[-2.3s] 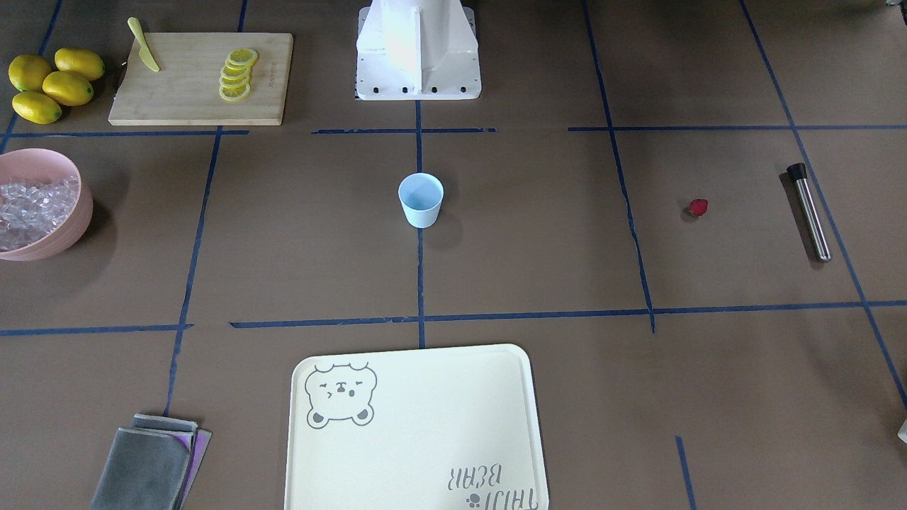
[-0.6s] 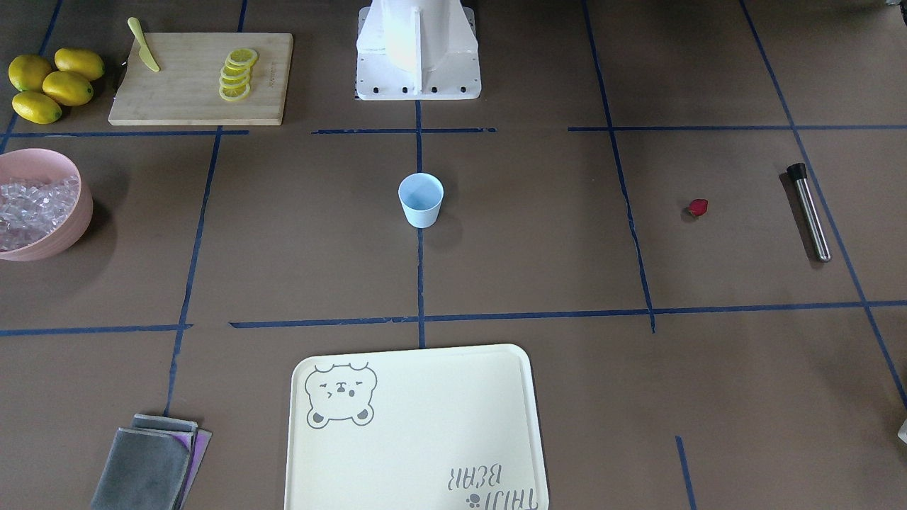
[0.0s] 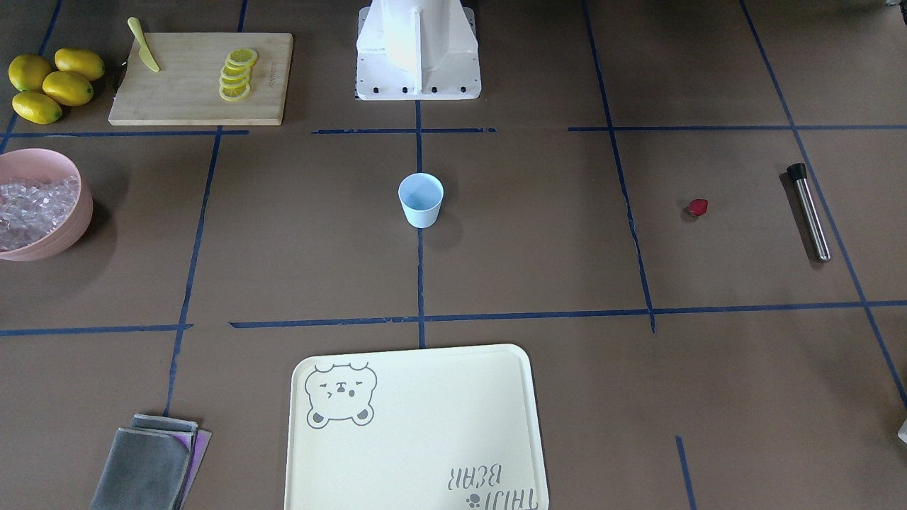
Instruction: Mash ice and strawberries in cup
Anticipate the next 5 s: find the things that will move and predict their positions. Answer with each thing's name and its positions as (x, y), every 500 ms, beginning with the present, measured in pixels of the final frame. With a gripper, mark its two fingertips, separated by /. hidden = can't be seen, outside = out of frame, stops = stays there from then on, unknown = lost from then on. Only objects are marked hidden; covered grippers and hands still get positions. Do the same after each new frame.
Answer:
clear ice cube: (25, 218) (25, 218) (25, 218) (25, 218) (25, 218) (25, 218) (25, 218) (25, 218) (28, 218) (63, 214) (99, 211)
robot's right gripper: outside outside outside outside (19, 194)/outside (30, 202)/outside (42, 209)/outside (43, 216)/outside (35, 217)/(8, 216) (27, 216)/(12, 216) (34, 211)/(17, 212)

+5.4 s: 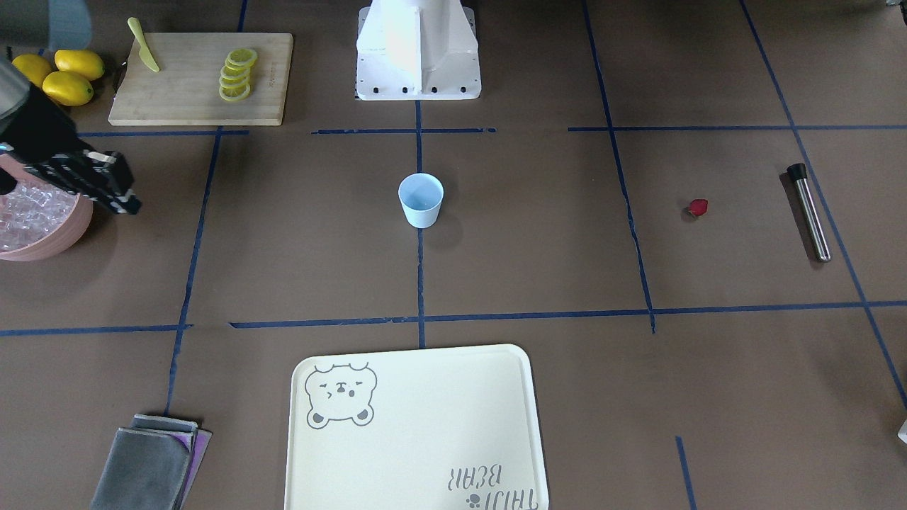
clear ice cube: (126, 208) (298, 179) (379, 176) hidden hidden hidden hidden hidden hidden hidden hidden
robot's left gripper: outside outside outside/(906, 145) outside/(902, 144) outside/(899, 145) outside/(865, 151) (843, 160)/(792, 156) (833, 159)/(782, 155) stops
robot's right gripper: (133, 210)/(118, 210) (310, 181)/(297, 180) (398, 177)/(386, 175) (419, 184)/(406, 183) (427, 186)/(412, 184) (432, 183)/(388, 178) (299, 185)/(253, 177) (130, 186)/(76, 182) (50, 196)/outside (35, 206)/outside (32, 213)/outside

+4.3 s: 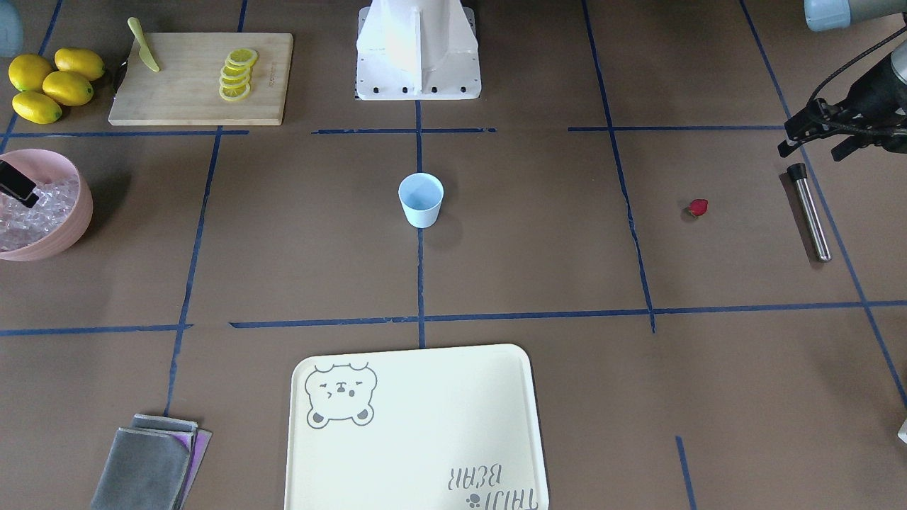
robot's left gripper: (833, 157)/(783, 153) (834, 156)/(783, 152) (834, 154)/(784, 150) (836, 152)/(785, 148) (843, 153)/(791, 149) (844, 153)/(791, 149) (844, 149)/(791, 145) (844, 142)/(792, 138) stops
robot's right gripper: (35, 203)/outside (35, 210)/outside (29, 215)/outside (16, 214)/outside (11, 218)/outside (15, 216)/(1, 183) (21, 216)/(8, 183) (22, 212)/(12, 186) (21, 204)/(16, 190) (20, 199)/(17, 191) (3, 202)/(0, 194)

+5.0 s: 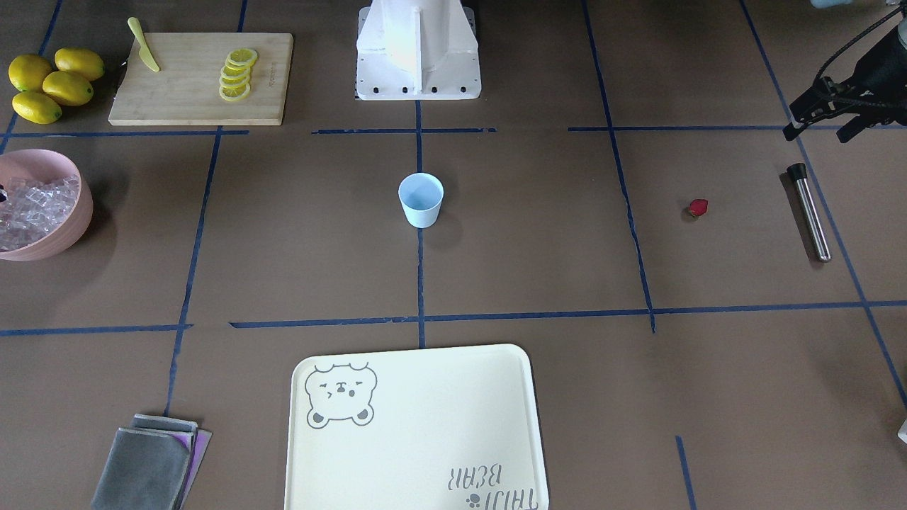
clear ice cube: (1, 195) (61, 197) (122, 198) (281, 172) (359, 168) (382, 178) (406, 189) (419, 196) (421, 201) stops
robot's right gripper: (4, 202)/(2, 193) (15, 216)/(12, 209) (130, 198)/(124, 194) (302, 167)/(292, 165) (400, 166)/(389, 164) (424, 178)/(413, 177) (430, 187)/(403, 182) (339, 195)/(291, 181) (137, 202)/(85, 189) (38, 199)/outside (35, 205)/outside

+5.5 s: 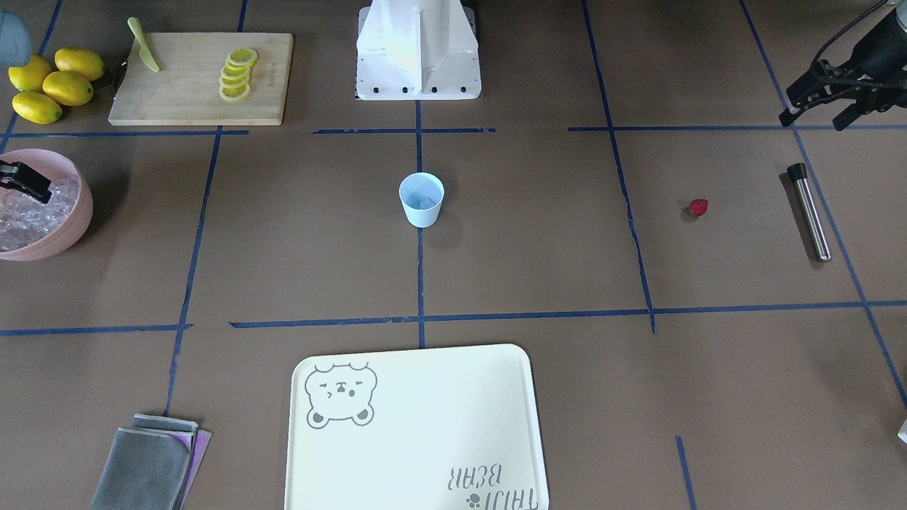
clear ice cube: (43, 200) (43, 200) (43, 200) (57, 198) (89, 192) (134, 188) (240, 184) (345, 181) (415, 184) (419, 201) (419, 204)
robot's right gripper: (49, 199)/outside (57, 200)/(10, 190) (56, 201)/(20, 194) (51, 198)/(36, 195) (57, 188)/(42, 186) (155, 189)/(143, 186) (325, 173)/(313, 169) (403, 176)/(391, 173) (426, 182)/(414, 178) (433, 183)/(412, 176) (423, 185)/(387, 172)

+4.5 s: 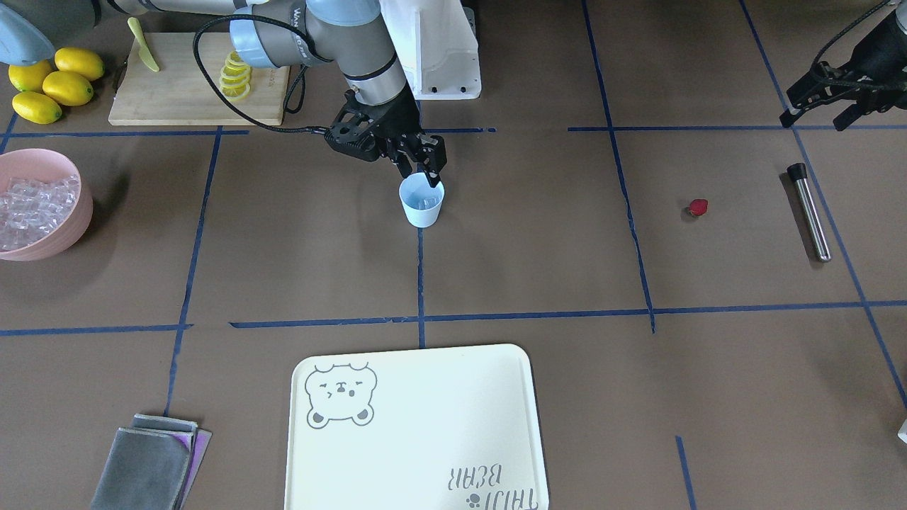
robot's left gripper: (836, 127)/(785, 123) (836, 131)/(786, 128) (802, 166)/(754, 167) (740, 204)/(696, 207) (719, 212)/(677, 214) (721, 211)/(680, 214) (718, 211)/(682, 214) (715, 212)/(684, 215) (704, 213)/(690, 214) (672, 204)/(659, 204) (543, 191)/(529, 191)
robot's right gripper: (433, 183)/(412, 176) (419, 185)/(381, 172) (309, 184)/(270, 169) (280, 190)/(241, 175) (262, 198)/(223, 181) (263, 200)/(224, 184) (264, 201)/(225, 185) (264, 202)/(225, 185) (265, 202)/(226, 185) (262, 202)/(223, 186) (247, 208)/(209, 191)

